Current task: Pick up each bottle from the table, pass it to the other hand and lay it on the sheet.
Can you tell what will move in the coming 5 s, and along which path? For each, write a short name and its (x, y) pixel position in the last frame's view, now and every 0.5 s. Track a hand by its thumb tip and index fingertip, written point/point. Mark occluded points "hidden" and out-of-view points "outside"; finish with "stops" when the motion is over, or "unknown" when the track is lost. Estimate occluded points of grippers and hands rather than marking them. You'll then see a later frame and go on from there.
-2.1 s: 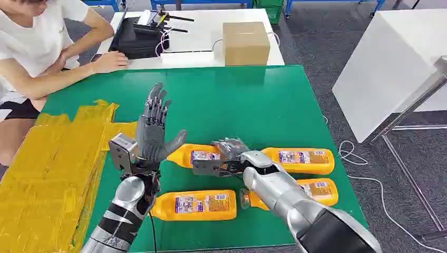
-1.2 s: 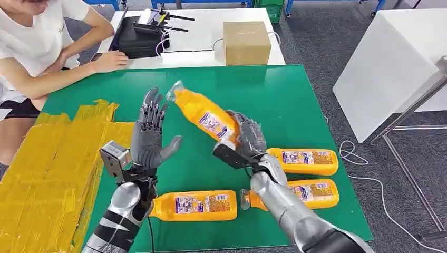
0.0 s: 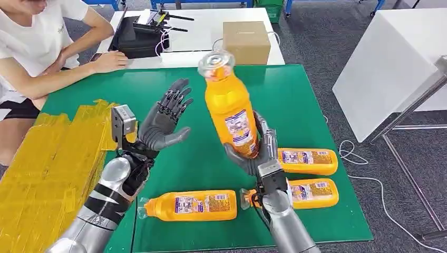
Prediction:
orange bottle: (230, 108) (203, 118) (186, 125) (185, 125) (173, 121) (144, 111) (115, 100) (93, 103) (82, 123) (83, 137) (98, 132)
left robot hand: (189, 130)/(187, 80) (192, 131)/(190, 80) (193, 130)/(192, 81) (192, 127)/(191, 89) (181, 123)/(178, 95) (154, 118)/(150, 86) (128, 113)/(122, 77) (111, 116)/(103, 81) (108, 131)/(97, 102) (110, 143)/(100, 116) (116, 149)/(109, 120)
right robot hand: (226, 145)/(256, 112) (207, 154)/(226, 116) (195, 158)/(207, 119) (193, 158)/(206, 118) (197, 159)/(212, 115) (206, 160)/(228, 106) (214, 162)/(244, 96) (222, 163)/(257, 90) (230, 163)/(267, 88) (232, 163)/(270, 87) (229, 162)/(265, 87)

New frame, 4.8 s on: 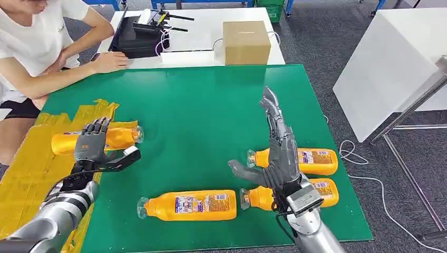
orange bottle: (96, 140) (104, 117) (108, 105) (112, 93) (110, 99) (110, 101) (112, 99) (112, 100) (106, 74) (111, 64) (110, 63)
orange bottle: (190, 205) (190, 205) (190, 205) (190, 205) (190, 205) (190, 200) (190, 193) (191, 188) (194, 186) (201, 179) (211, 153)
left robot hand: (115, 148)/(108, 118) (118, 151)/(110, 122) (127, 135)/(112, 99) (119, 104)/(75, 71) (125, 100)/(77, 61) (131, 100)/(83, 59) (136, 102)/(91, 59) (138, 103)/(94, 61) (139, 103)/(95, 63) (139, 104)/(96, 65) (135, 109)/(89, 69)
right robot hand: (230, 163)/(266, 87) (227, 161)/(263, 87) (216, 174)/(238, 105) (202, 205)/(188, 158) (200, 215)/(176, 172) (198, 214)/(175, 175) (196, 208)/(178, 172) (201, 205)/(180, 174) (206, 201)/(183, 175) (210, 194)/(192, 166) (212, 173)/(208, 137)
human hand on the left: (117, 53)/(129, 59) (115, 54)/(127, 59) (115, 55)/(126, 59) (115, 55)/(126, 59) (115, 55)/(127, 59) (115, 55)/(127, 59) (115, 55)/(126, 59) (105, 65)/(119, 71) (103, 68)/(117, 75) (107, 71)/(124, 78) (92, 51)/(98, 53)

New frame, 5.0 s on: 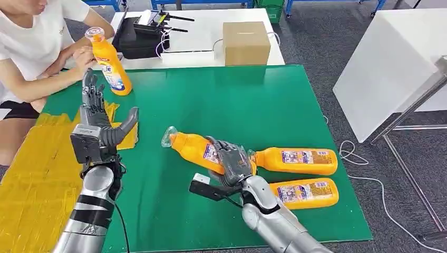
orange bottle: (211, 153) (212, 151) (264, 124) (277, 117) (270, 105) (261, 102) (184, 125) (180, 127) (179, 127) (179, 126) (155, 115)
left robot hand: (135, 109)/(89, 69) (135, 109)/(89, 68) (158, 122)/(140, 82) (177, 135)/(175, 88) (184, 140)/(190, 91) (187, 140)/(193, 90) (190, 140)/(197, 87) (188, 142)/(195, 87) (188, 140)/(193, 94) (189, 137)/(190, 106) (165, 130)/(164, 95)
right robot hand: (212, 173)/(207, 138) (212, 170)/(210, 134) (246, 142)/(283, 127) (254, 136)/(294, 124) (251, 124)/(289, 108) (244, 122)/(281, 103) (188, 151)/(198, 112) (185, 153)/(195, 115) (183, 154)/(193, 116) (182, 154)/(193, 116) (200, 157)/(230, 106)
human hand on the left: (91, 50)/(96, 53) (108, 56)/(123, 58) stops

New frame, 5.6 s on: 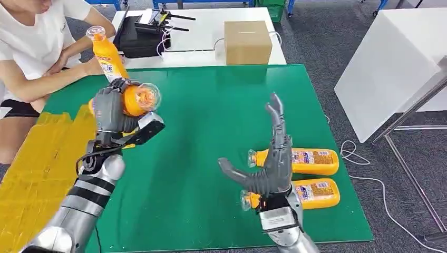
orange bottle: (126, 102) (106, 122) (91, 140) (90, 146) (90, 142) (90, 141) (90, 140) (83, 130) (73, 97) (75, 67) (79, 64)
left robot hand: (136, 121)/(133, 81) (126, 135)/(123, 102) (118, 148)/(114, 119) (115, 151)/(108, 122) (116, 148)/(105, 120) (120, 148)/(109, 110) (114, 121)/(70, 84) (111, 120)/(58, 84) (113, 145)/(75, 111) (114, 148)/(79, 114) (120, 145)/(87, 113)
right robot hand: (221, 161)/(274, 94) (229, 162)/(283, 94) (236, 162)/(290, 94) (236, 163)/(285, 96) (233, 163)/(279, 98) (234, 162)/(278, 99) (241, 162)/(288, 103) (258, 165)/(294, 114) (282, 171)/(297, 128) (292, 165)/(300, 123) (293, 152)/(299, 114)
human hand on the left: (110, 55)/(123, 57) (110, 55)/(123, 57) (110, 55)/(123, 57) (110, 55)/(123, 57) (110, 55)/(123, 57) (110, 55)/(123, 57) (99, 58)/(109, 63) (82, 80)/(86, 93) (69, 98)/(75, 116) (74, 75)/(92, 84) (77, 62)/(92, 67)

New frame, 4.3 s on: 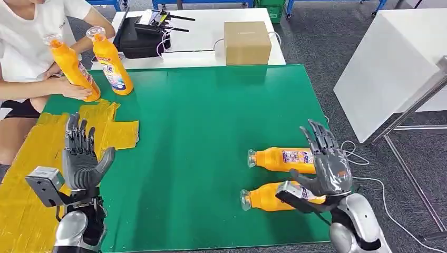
orange bottle: (73, 68) (77, 65) (80, 62) stops
orange bottle: (295, 161) (295, 161) (295, 161) (295, 161) (295, 161) (295, 158) (295, 157) (295, 153) (300, 138) (309, 116) (317, 94)
left robot hand: (112, 149)/(75, 114) (118, 146)/(84, 114) (123, 144)/(92, 114) (117, 150)/(87, 124) (115, 151)/(84, 126) (117, 149)/(87, 126) (119, 148)/(89, 125) (119, 147)/(89, 124) (131, 145)/(103, 118) (150, 142)/(125, 108) (168, 138)/(147, 99)
right robot hand: (291, 171)/(301, 127) (292, 157)/(299, 117) (292, 148)/(296, 112) (286, 154)/(291, 112) (295, 162)/(298, 122) (299, 165)/(305, 132) (302, 167)/(308, 138) (304, 165)/(308, 141) (302, 155)/(313, 135) (297, 140)/(321, 124) (293, 124)/(330, 113)
human hand on the left: (73, 81)/(92, 92) (76, 67)/(92, 74) (112, 51)/(126, 54) (108, 55)/(122, 59) (106, 56)/(119, 61) stops

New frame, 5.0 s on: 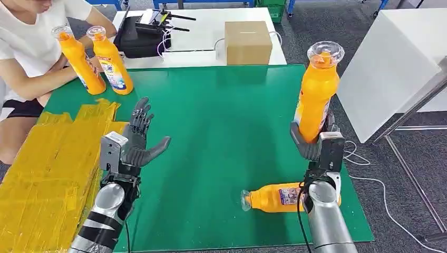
orange bottle: (317, 94) (265, 100) (218, 106) (195, 114) (195, 114) (195, 115) (195, 115) (191, 118) (184, 123) (177, 128) (169, 128)
left robot hand: (168, 138)/(147, 99) (176, 136)/(158, 93) (182, 134)/(166, 89) (183, 133)/(166, 89) (183, 133)/(166, 89) (183, 133)/(167, 89) (184, 133)/(167, 90) (185, 135)/(170, 91) (186, 136)/(174, 91) stops
right robot hand: (293, 124)/(330, 113) (256, 131)/(284, 109) (223, 137)/(243, 107) (208, 145)/(222, 110) (208, 145)/(221, 110) (207, 145)/(221, 110) (207, 145)/(221, 110) (205, 147)/(216, 112) (202, 150)/(207, 114) (198, 153)/(199, 117) (188, 154)/(186, 119)

